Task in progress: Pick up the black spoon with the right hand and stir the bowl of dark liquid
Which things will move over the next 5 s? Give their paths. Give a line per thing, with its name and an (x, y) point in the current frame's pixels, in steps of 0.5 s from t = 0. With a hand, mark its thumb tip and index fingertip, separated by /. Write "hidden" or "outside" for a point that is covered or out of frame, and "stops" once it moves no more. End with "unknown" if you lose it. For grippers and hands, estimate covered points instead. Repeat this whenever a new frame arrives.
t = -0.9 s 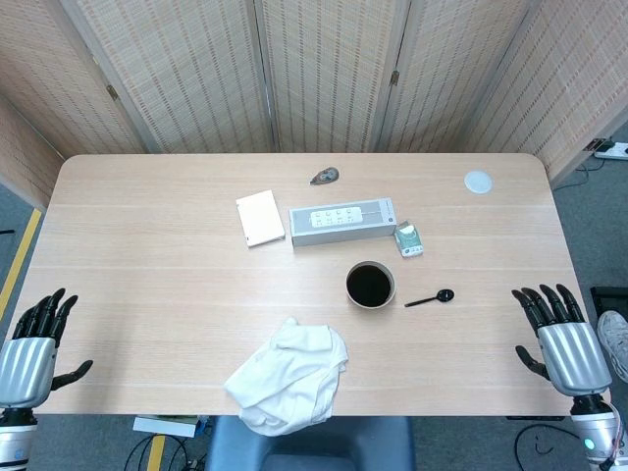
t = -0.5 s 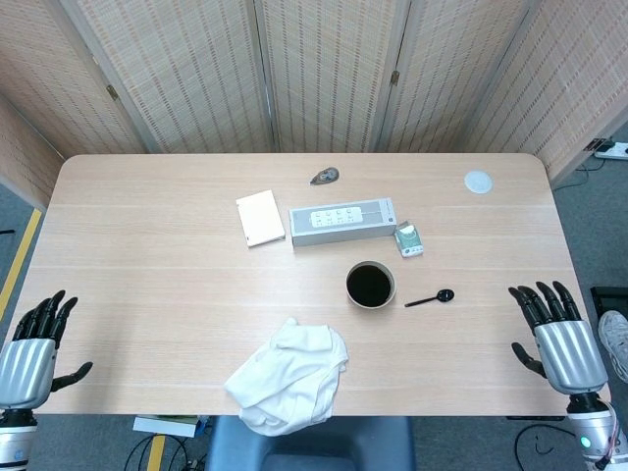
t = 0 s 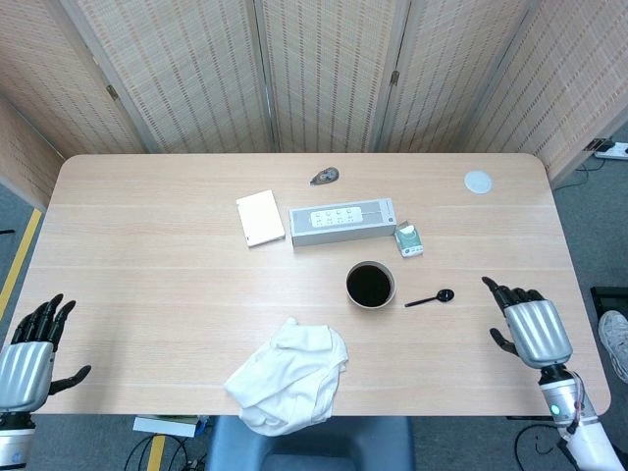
black spoon: (432, 298) (432, 298) (432, 298) (432, 298) (432, 298) (432, 299) (430, 297) (429, 290) (419, 281) (391, 281) (369, 276)
left robot hand: (90, 366)/(75, 301) (84, 370)/(67, 306) (80, 372)/(62, 308) (77, 374)/(58, 310) (74, 375)/(55, 311) (70, 376)/(48, 312) (67, 378)/(45, 314) (68, 377)/(46, 313) (72, 374)/(52, 310) (70, 376)/(51, 311) (68, 378)/(47, 312)
right robot hand: (492, 330)/(483, 278) (453, 315)/(443, 284) (437, 309)/(427, 285) (424, 306)/(415, 287) (418, 305)/(411, 289) (415, 305)/(409, 293) (414, 303)/(408, 291) (415, 296)/(409, 282) (411, 285)/(405, 278) (376, 285)/(372, 278) (353, 278)/(350, 271)

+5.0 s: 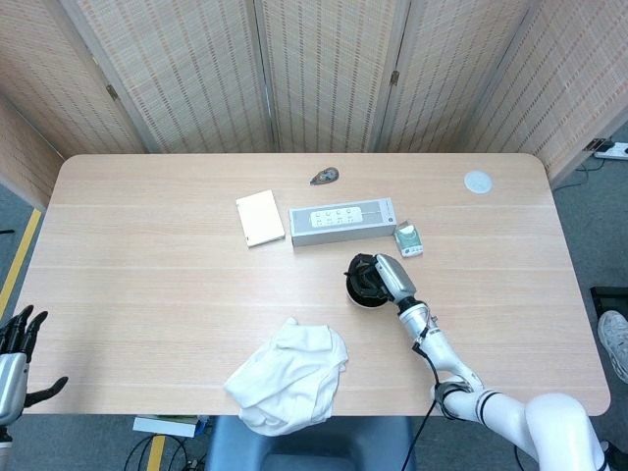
black spoon: (369, 276) (363, 279) (375, 282) (366, 281) (365, 283) (375, 282) (365, 282) (369, 288) (372, 282) (357, 285) (369, 288)
right robot hand: (353, 278)/(350, 271) (347, 281)/(344, 274) (360, 285)/(357, 277) (351, 284)/(347, 277) (350, 286)/(346, 279) (360, 285)/(356, 278) (350, 285)/(346, 278) (354, 292)/(350, 286) (357, 285)/(353, 277) (343, 288)/(339, 283) (353, 293)/(350, 286)

